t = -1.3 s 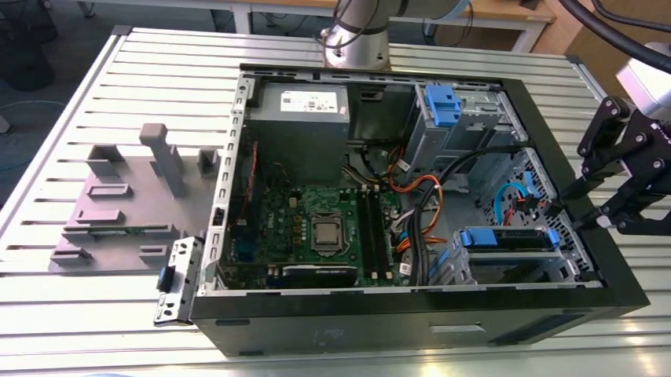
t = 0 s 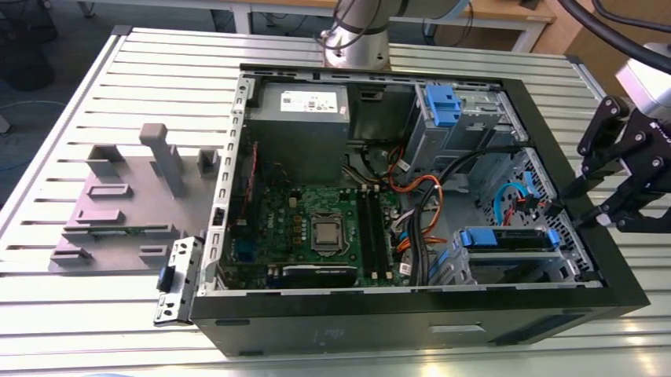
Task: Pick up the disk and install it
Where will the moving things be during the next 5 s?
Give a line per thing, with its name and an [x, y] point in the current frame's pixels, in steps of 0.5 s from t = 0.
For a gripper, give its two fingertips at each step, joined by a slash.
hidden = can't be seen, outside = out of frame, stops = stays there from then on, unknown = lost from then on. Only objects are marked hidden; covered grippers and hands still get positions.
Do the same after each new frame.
gripper: [568, 195]/[581, 223] [561, 192]/[572, 219] [552, 188]/[563, 213] [548, 191]/[559, 215] [547, 194]/[558, 218] [547, 195]/[558, 218] [547, 196]/[557, 217] [550, 203]/[554, 211] stops

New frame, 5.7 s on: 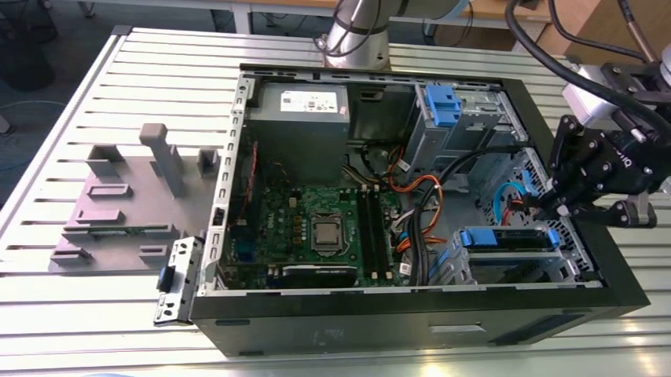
gripper: [542, 212]/[545, 218] [540, 219]/[543, 225] [538, 221]/[541, 227] [536, 222]/[539, 229] [533, 223]/[536, 230] [530, 225]/[533, 231] [528, 227]/[530, 233] [527, 227]/[530, 234] [526, 224]/[531, 237] [529, 222]/[534, 234] [535, 215]/[540, 228]

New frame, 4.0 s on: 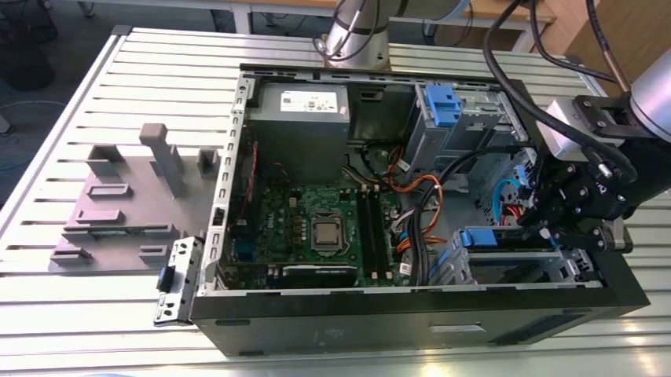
gripper: [526, 224]/[531, 237] [529, 222]/[534, 234] [535, 215]/[540, 228] [534, 217]/[536, 221] [536, 220]/[536, 221] [546, 211]/[546, 211] [554, 202]/[555, 203] stops

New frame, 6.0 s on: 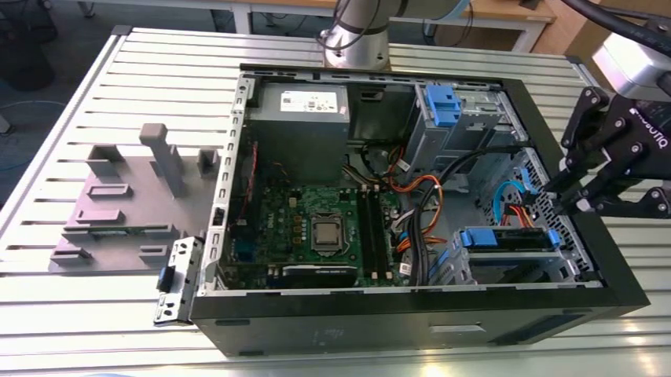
gripper: [553, 190]/[562, 209] [552, 187]/[562, 209] [541, 178]/[550, 199] [532, 182]/[541, 203] [527, 186]/[536, 207] [525, 188]/[534, 209] [525, 189]/[533, 209] [527, 195]/[531, 203] [528, 196]/[530, 201] [527, 198]/[529, 203] [522, 207]/[524, 212]

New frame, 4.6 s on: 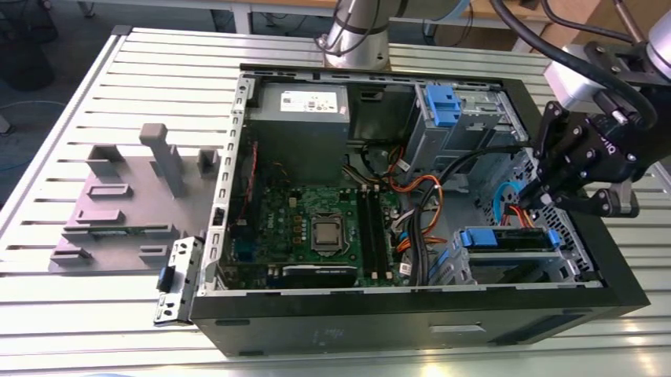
gripper: [526, 199]/[528, 204] [521, 210]/[523, 215] [520, 222]/[522, 227] [516, 218]/[517, 223] [516, 219]/[518, 224] [519, 220]/[521, 225] [521, 220]/[522, 226] [517, 221]/[519, 226] [515, 221]/[517, 226] [517, 222]/[519, 227] [520, 223]/[522, 228]

